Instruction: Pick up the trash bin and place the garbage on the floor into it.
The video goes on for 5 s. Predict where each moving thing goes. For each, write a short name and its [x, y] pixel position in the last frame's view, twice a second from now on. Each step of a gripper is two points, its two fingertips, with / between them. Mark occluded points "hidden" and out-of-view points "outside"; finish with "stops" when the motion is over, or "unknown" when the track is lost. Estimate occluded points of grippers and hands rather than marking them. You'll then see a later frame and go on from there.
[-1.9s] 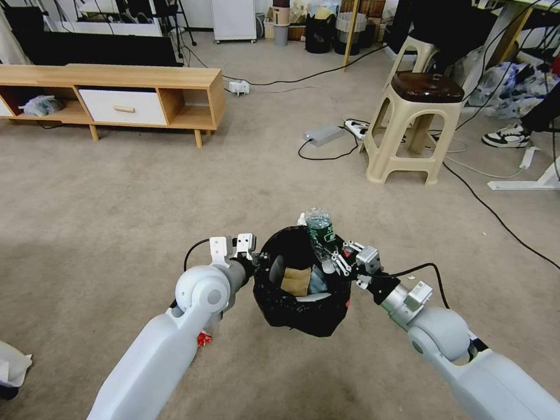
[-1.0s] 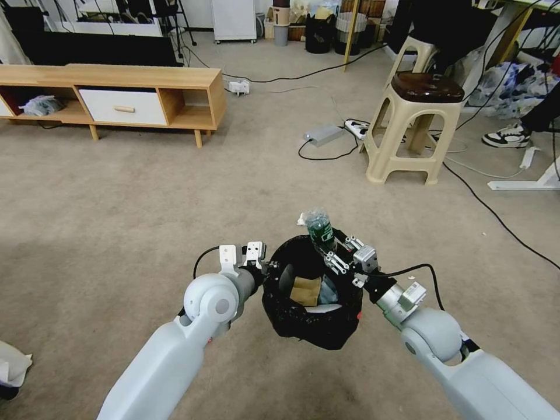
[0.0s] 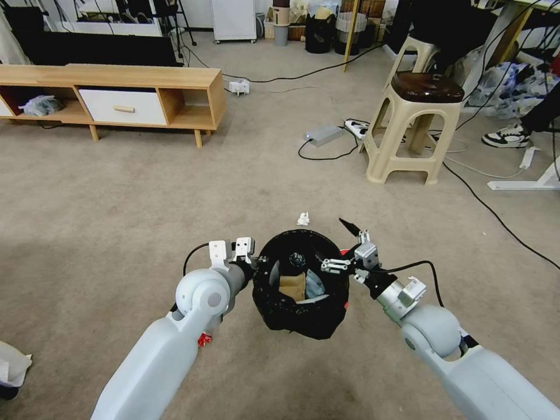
black-lined trash bin: [301, 284] [273, 252] [240, 233] [233, 230] [231, 228] stops
green-labelled plastic water bottle: [297, 263] [268, 236] [235, 217] [227, 214] [227, 212] stops
crushed red soda can: [193, 346] [193, 346] [193, 346] [193, 346] [195, 346] [197, 344] [210, 339] [222, 333] [226, 331] [246, 326] [259, 324]
robot's left gripper: [268, 257]/[268, 257] [241, 233]/[242, 233] [201, 216]/[201, 216] [193, 214]/[194, 214] [191, 211]/[191, 211] stops
robot's right gripper: [342, 220]/[312, 243] [370, 176]/[333, 199] [405, 156]/[362, 167] [413, 182]/[371, 186] [425, 209]/[385, 208] [419, 212]/[380, 213] [413, 218]/[374, 218] [411, 218]/[373, 219] [409, 218]/[371, 219] stops

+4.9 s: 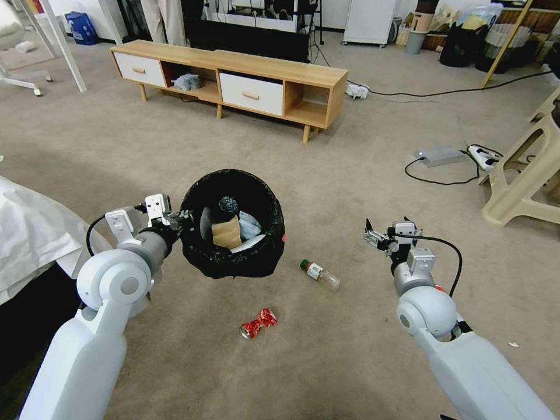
crushed red soda can: [259, 324] [260, 324] [266, 323] [273, 322] [273, 322] [280, 322] stops
robot's right gripper: [406, 219]/[368, 220] [402, 221]/[364, 222] [399, 222]/[362, 223] [400, 222]/[363, 223] [394, 226]/[358, 227] [391, 229]/[354, 231] [382, 237]/[347, 239] [350, 255]/[318, 254] [328, 275]/[297, 275] [308, 291]/[277, 291] [309, 299]/[278, 299]

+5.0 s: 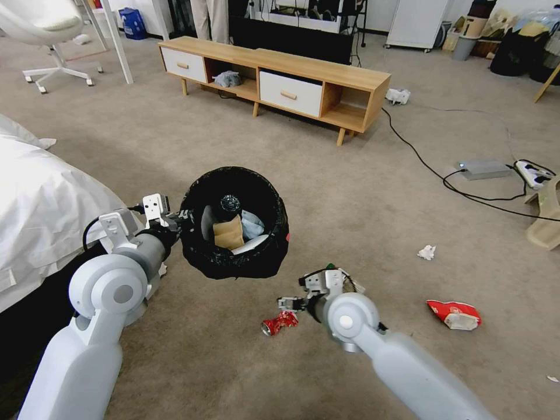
robot's right gripper: [309, 299]/[278, 299] [289, 307]/[258, 300] [294, 301]/[265, 289] [294, 311]/[266, 299] [293, 309]/[266, 296] [298, 305]/[272, 292] [303, 310]/[277, 297] [305, 316]/[280, 303] [305, 320]/[279, 308] [305, 325]/[279, 314] [303, 327]/[277, 316]

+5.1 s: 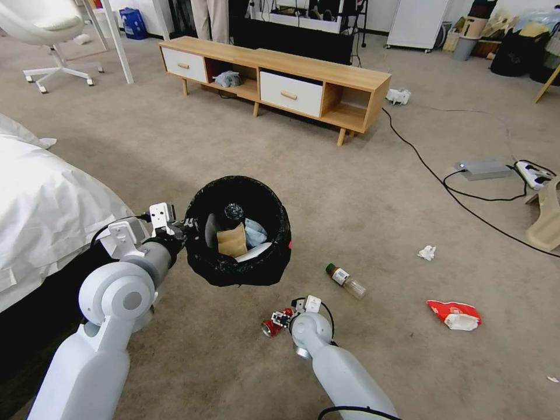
black-lined trash bin: [238, 231] [238, 232] [237, 232] [237, 231] [237, 231] [234, 232] [235, 234] [241, 240] [249, 246] [261, 252] [277, 259]
green-labelled plastic water bottle: [234, 215] [234, 216] [233, 216] [232, 215] [233, 215] [229, 217] [231, 219] [237, 224] [245, 230] [254, 234] hidden
crushed red soda can: [280, 322] [279, 326] [288, 318] [296, 310] [319, 290] [348, 249] [349, 211] [332, 198] [316, 195] [301, 209] [291, 226]
robot's left gripper: [197, 215]/[198, 215] [198, 216]/[198, 216] [198, 217]/[198, 216] [197, 216]/[197, 216] [197, 216]/[198, 216] [194, 217]/[194, 217] [196, 219]/[196, 219] [201, 223]/[202, 223] [211, 229]/[212, 229] [223, 233]/[224, 233] [241, 236]/[241, 236]
robot's right gripper: [303, 328]/[276, 317] [297, 324]/[283, 318] [297, 322]/[283, 317] [308, 311]/[296, 307] [342, 285]/[329, 281] [370, 243]/[356, 240] [374, 209]/[358, 206] [366, 183]/[349, 183] [340, 180]/[324, 185] [321, 193]/[305, 200] [309, 207]/[294, 217]

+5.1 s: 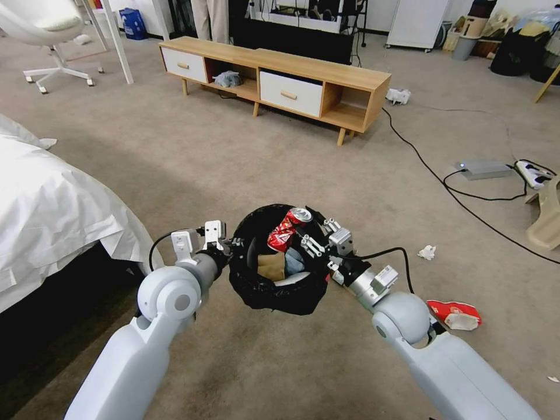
black-lined trash bin: [280, 260] [281, 262] [280, 261] [278, 260] [270, 254] [261, 246] [256, 241] [254, 239] stops
green-labelled plastic water bottle: hidden [279, 241] [277, 241] [277, 241] [268, 236] [258, 229] [253, 226] [251, 223] stops
crushed red soda can: [289, 229] [287, 237] [290, 247] [292, 263] [285, 263] [276, 255] [271, 251] [269, 249] stops
robot's left gripper: [243, 236]/[244, 236] [248, 237]/[248, 237] [245, 238]/[246, 238] [245, 238]/[245, 238] [233, 233]/[233, 233] [222, 226]/[222, 226] [217, 223]/[217, 223] stops
robot's right gripper: [307, 211]/[293, 221] [302, 224]/[288, 235] [313, 217]/[286, 235] [319, 215]/[286, 235] [344, 188]/[307, 203] [409, 177]/[366, 174] [430, 197]/[388, 188] [425, 196]/[384, 187] [423, 197]/[382, 188] [425, 197]/[383, 188] [428, 196]/[386, 187]

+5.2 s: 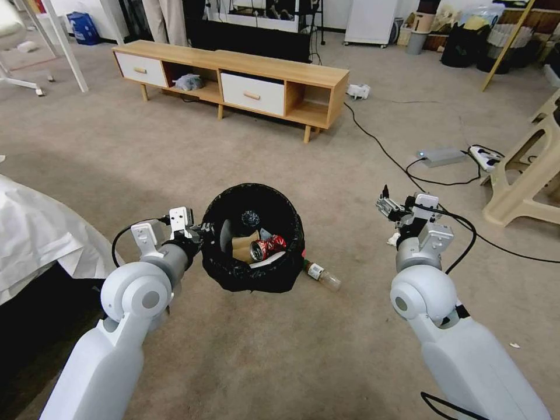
robot's right gripper: [429, 196]/[386, 187] [429, 193]/[386, 185] [426, 194]/[383, 186] [427, 197]/[384, 190] [423, 197]/[380, 190] [422, 197]/[379, 190] [422, 196]/[380, 190] [424, 196]/[382, 191] [407, 217]/[366, 218] [376, 244]/[340, 256] [381, 280]/[348, 300]

